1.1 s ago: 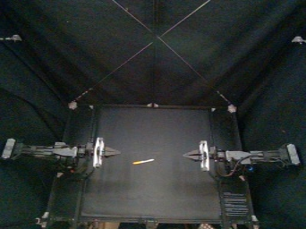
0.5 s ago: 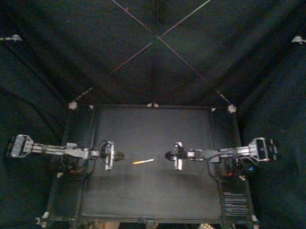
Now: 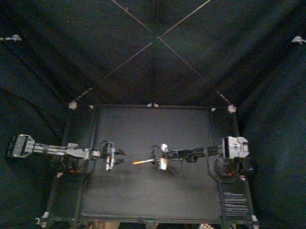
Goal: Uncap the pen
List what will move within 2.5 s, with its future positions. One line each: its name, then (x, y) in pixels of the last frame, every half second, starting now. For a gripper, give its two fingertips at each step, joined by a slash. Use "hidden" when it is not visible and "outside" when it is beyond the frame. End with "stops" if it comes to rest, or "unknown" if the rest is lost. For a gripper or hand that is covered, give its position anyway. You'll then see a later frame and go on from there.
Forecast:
left gripper: (127, 154)/(125, 161) (127, 155)/(126, 161) (130, 153)/(129, 160) (133, 154)/(132, 161) (136, 155)/(136, 160) (137, 156)/(137, 158)
right gripper: (151, 157)/(151, 164) (148, 159)/(149, 163) (148, 158)/(148, 161) (147, 156)/(147, 159) stops

